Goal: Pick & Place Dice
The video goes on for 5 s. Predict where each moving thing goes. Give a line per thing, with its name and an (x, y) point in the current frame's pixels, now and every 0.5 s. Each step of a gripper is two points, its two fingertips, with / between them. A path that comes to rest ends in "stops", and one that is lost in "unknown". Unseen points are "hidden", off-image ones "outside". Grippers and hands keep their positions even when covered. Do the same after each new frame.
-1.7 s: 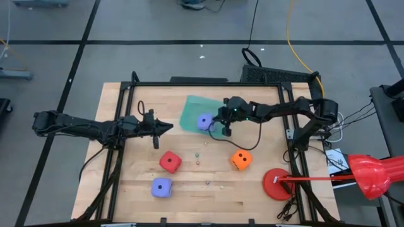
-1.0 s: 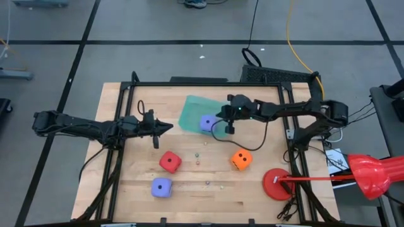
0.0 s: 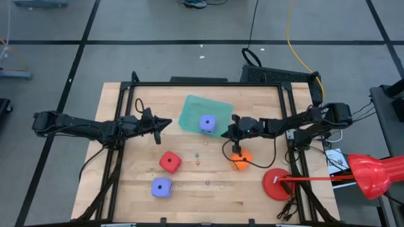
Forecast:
robot's left gripper: (172, 120)/(172, 121) (172, 120)/(172, 121) (172, 120)/(172, 121) (172, 122)/(172, 122) (172, 122)/(172, 123) (173, 124)/(173, 125) (171, 127)/(172, 129) (160, 140)/(170, 151) (168, 150)/(179, 162) (170, 156)/(180, 168) (168, 156)/(181, 165)
robot's right gripper: (220, 136)/(220, 136) (222, 130)/(222, 130) (222, 131)/(222, 131) (237, 119)/(237, 119) (248, 119)/(248, 119) (249, 114)/(249, 114) stops

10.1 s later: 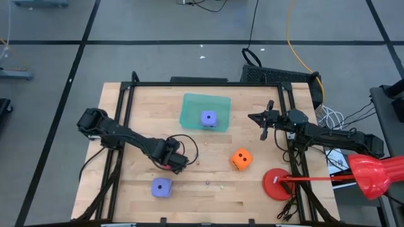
red foam die: (170, 160) (173, 156) (173, 156) (175, 160) (177, 151) (180, 139) (185, 121) (191, 106) (192, 108) stops
robot's left gripper: (162, 156)/(174, 166) (166, 154)/(178, 164) (166, 154)/(179, 164) (168, 149)/(181, 159) (168, 143)/(182, 152) (172, 132)/(185, 140) (179, 110)/(192, 118) (184, 96)/(197, 102) (187, 99)/(200, 105) (175, 95)/(187, 102) (149, 116)/(150, 117)

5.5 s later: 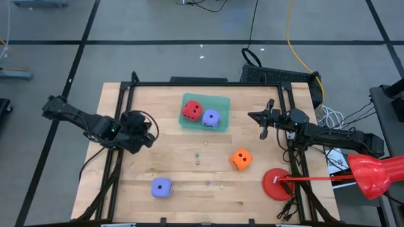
robot's left gripper: (152, 123)/(152, 123) (160, 129)/(160, 129) (164, 144)/(164, 145) (162, 158)/(162, 158) (160, 158)/(160, 158) (160, 161)/(160, 161) (157, 165)/(157, 166) (160, 181)/(162, 186) (165, 179)/(168, 197) (162, 176)/(166, 194) (163, 176)/(164, 195)

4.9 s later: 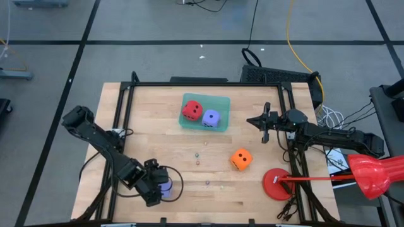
purple foam die: (162, 187) (162, 188) (162, 190) (163, 191) (164, 193) (162, 198) (165, 202) (171, 210) (167, 207) (169, 197) hidden
robot's left gripper: (163, 176)/(164, 195) (162, 176)/(163, 194) (161, 180)/(161, 198) (163, 179)/(162, 197) (165, 183)/(167, 201) (160, 192)/(162, 209) (157, 195)/(161, 212) (170, 202)/(173, 217) (157, 187)/(162, 202) (148, 153)/(155, 167) (157, 163)/(165, 177)

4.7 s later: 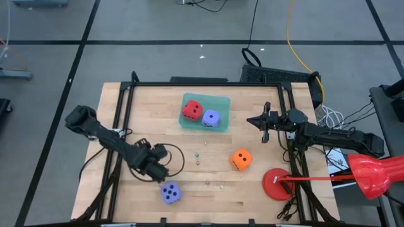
purple foam die: (170, 193) hidden hidden (173, 193) (173, 194) (174, 186) (179, 170) (186, 161) (189, 160) stops
robot's left gripper: (149, 152)/(157, 166) (161, 171)/(167, 187) (164, 178)/(171, 194) (164, 179)/(169, 195) (167, 185)/(171, 201) (165, 174)/(172, 189) (167, 153)/(175, 166) (176, 145)/(184, 159) (164, 143)/(172, 155) (170, 165)/(170, 165) (175, 168)/(175, 168)
robot's right gripper: (247, 119)/(247, 119) (247, 119)/(247, 119) (247, 119)/(247, 119) (247, 119)/(247, 119) (247, 119)/(247, 119) (246, 120)/(246, 120) (243, 119)/(243, 119) (240, 123)/(240, 123) (236, 128)/(236, 128) (222, 144)/(222, 144) (211, 153)/(211, 153)

